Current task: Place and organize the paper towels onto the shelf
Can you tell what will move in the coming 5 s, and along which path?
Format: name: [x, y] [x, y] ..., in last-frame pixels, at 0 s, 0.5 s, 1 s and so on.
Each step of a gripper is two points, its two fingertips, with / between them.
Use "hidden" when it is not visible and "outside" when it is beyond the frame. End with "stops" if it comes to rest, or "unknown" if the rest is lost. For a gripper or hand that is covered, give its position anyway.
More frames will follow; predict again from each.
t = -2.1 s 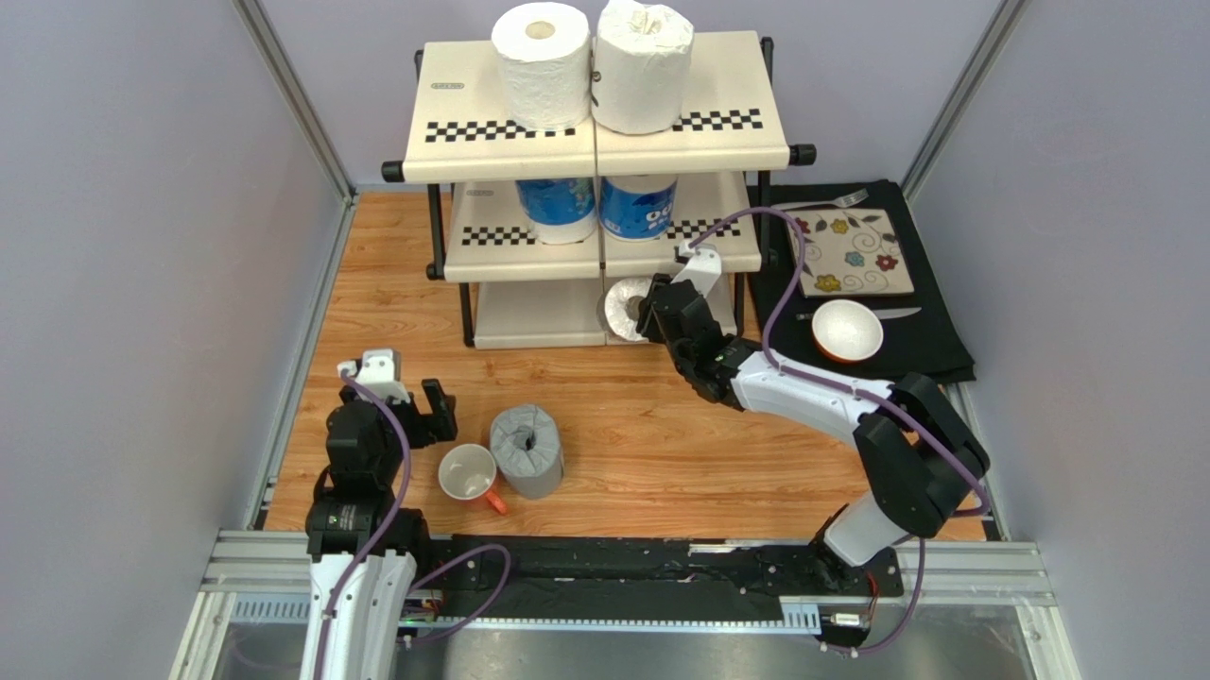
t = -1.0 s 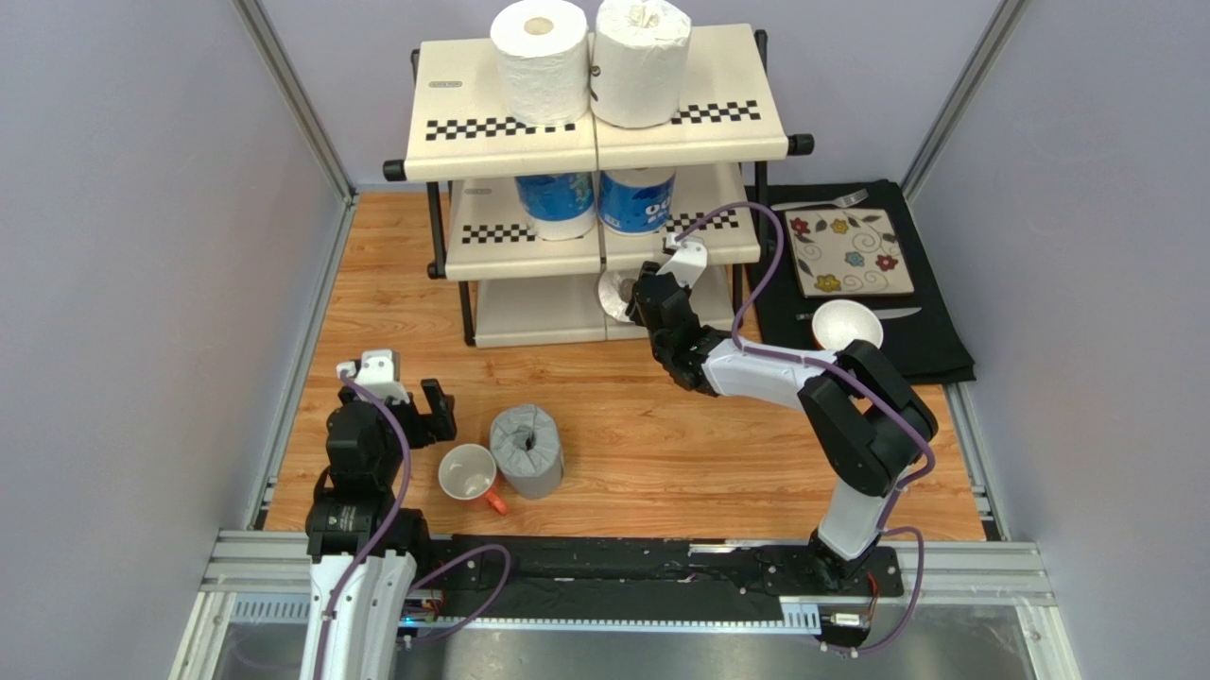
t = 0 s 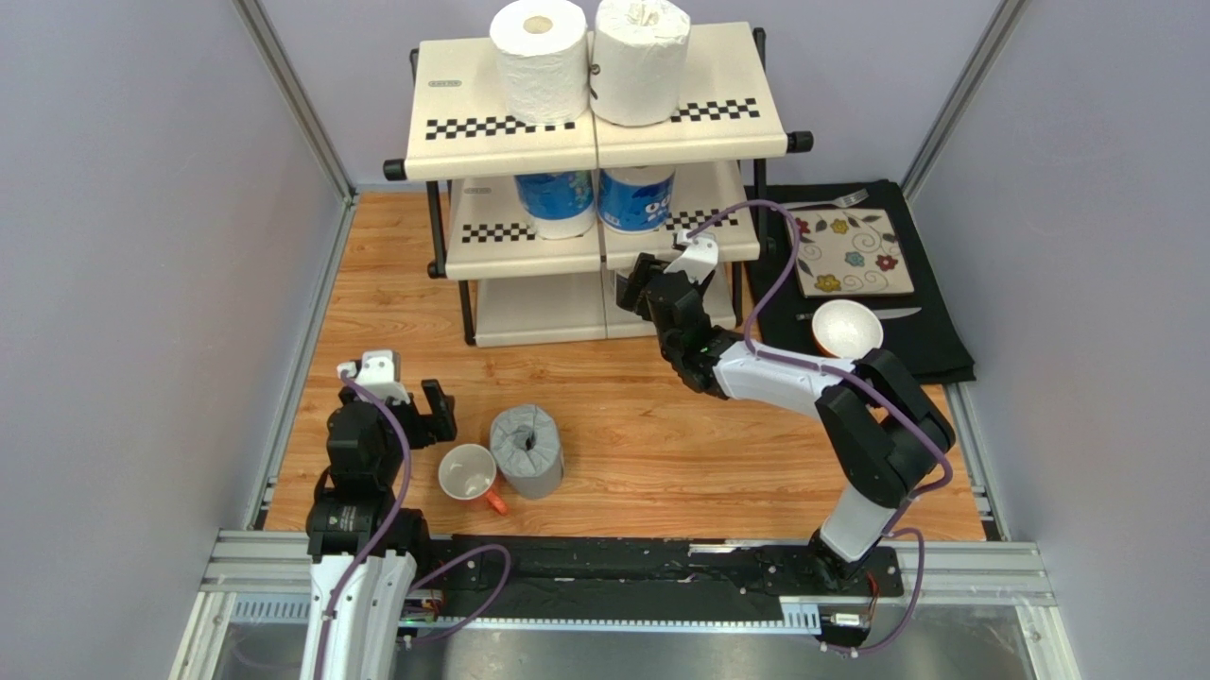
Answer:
robot's left gripper: [399, 401]/[451, 397] [399, 401]/[451, 397] [399, 401]/[450, 396] [398, 400]/[450, 396] [401, 400]/[453, 397] [402, 400]/[453, 397] [401, 400]/[453, 397] [399, 399]/[452, 396] [418, 391]/[469, 393] [453, 386]/[497, 398] [462, 406]/[503, 412]
robot's right gripper: [635, 275]/[672, 283] [666, 289]/[701, 301] [687, 283]/[710, 305] [677, 268]/[696, 291] [672, 259]/[690, 282] [666, 260]/[684, 283] [658, 258]/[673, 278] [678, 267]/[691, 288] [695, 275]/[713, 295] [716, 325]/[744, 340] [715, 336]/[744, 352]

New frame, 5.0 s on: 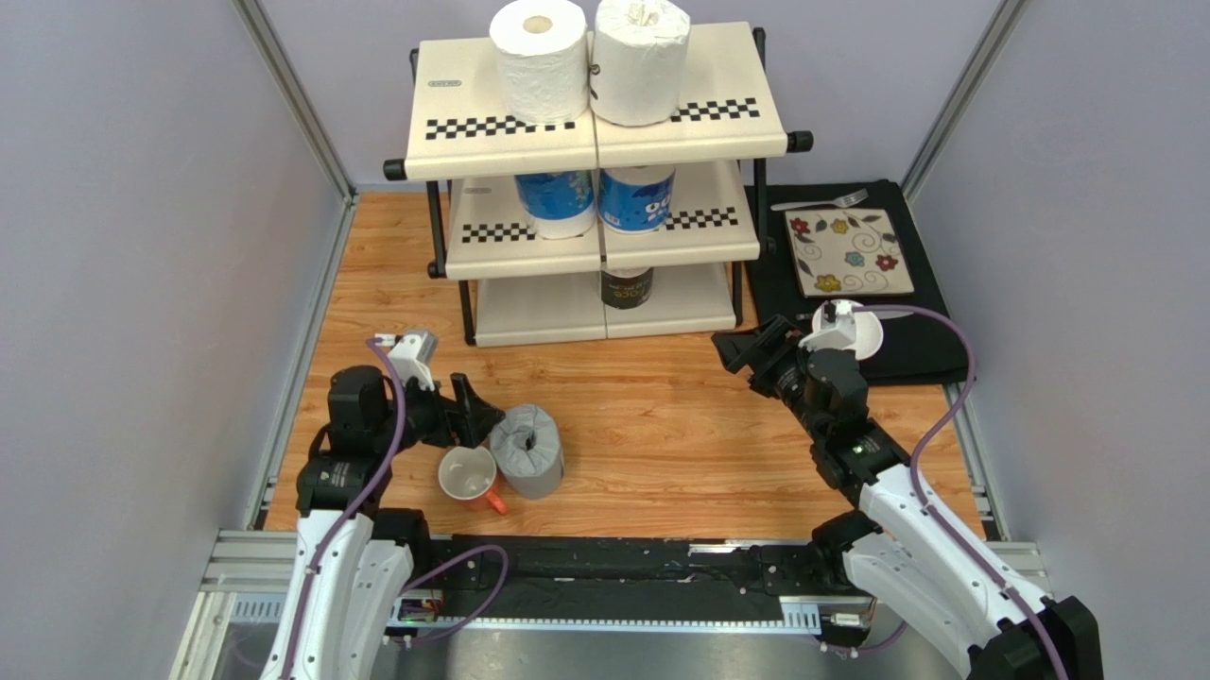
grey-wrapped paper towel roll: [527, 451] [527, 451] [527, 451] [527, 451] [527, 450] [529, 443] [548, 394] [557, 342] [543, 313] [550, 300] [556, 296]
robot's left gripper: [462, 406]/[503, 412] [465, 404]/[507, 408] [488, 424]/[529, 436] [483, 422]/[520, 431] [497, 423]/[524, 431] [505, 419]/[526, 426] [519, 375]/[537, 379] [524, 326]/[541, 326] [510, 307]/[526, 302] [515, 296]/[530, 289] [522, 286]/[536, 278]

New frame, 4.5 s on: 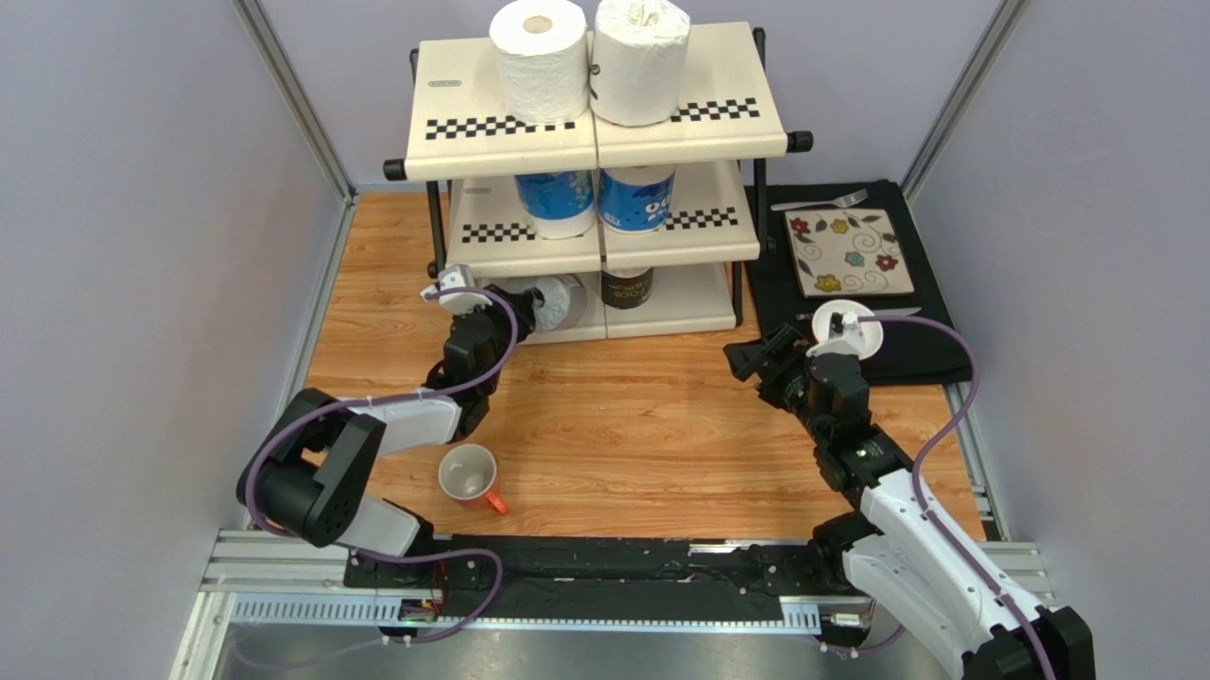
robot's left gripper: [514, 297]/[529, 290] [522, 286]/[536, 279] [522, 288]/[549, 274] [519, 288]/[551, 272] [500, 314]/[530, 296] [502, 300]/[533, 280] [510, 295]/[542, 275] [514, 292]/[547, 274] [479, 314]/[515, 297] [450, 363]/[494, 347] [402, 382]/[450, 364]
robot's right gripper: [727, 347]/[758, 367] [728, 347]/[758, 368] [728, 349]/[759, 369] [728, 348]/[759, 369] [728, 348]/[760, 368] [729, 348]/[760, 368] [730, 347]/[761, 368] [730, 347]/[762, 368] [731, 347]/[762, 367] [734, 352]/[771, 375] [747, 356]/[785, 379]

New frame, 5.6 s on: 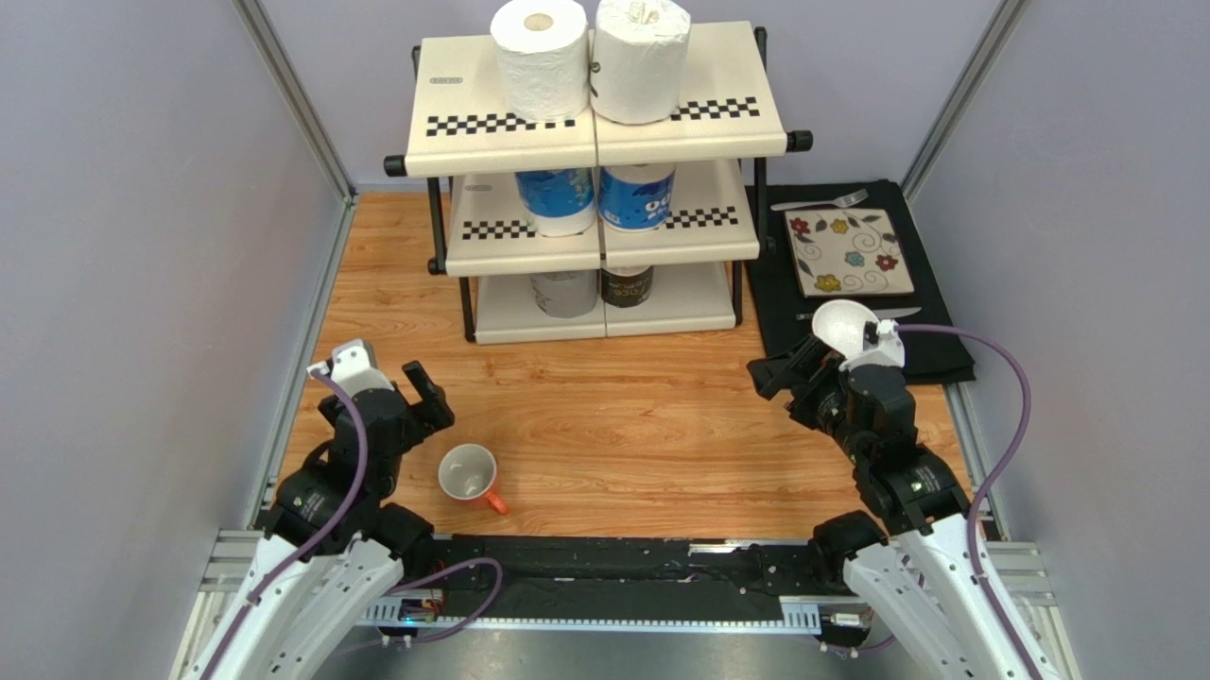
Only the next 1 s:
robot's right gripper: [750, 365]/[791, 388] [738, 351]/[780, 376] [734, 340]/[775, 366]

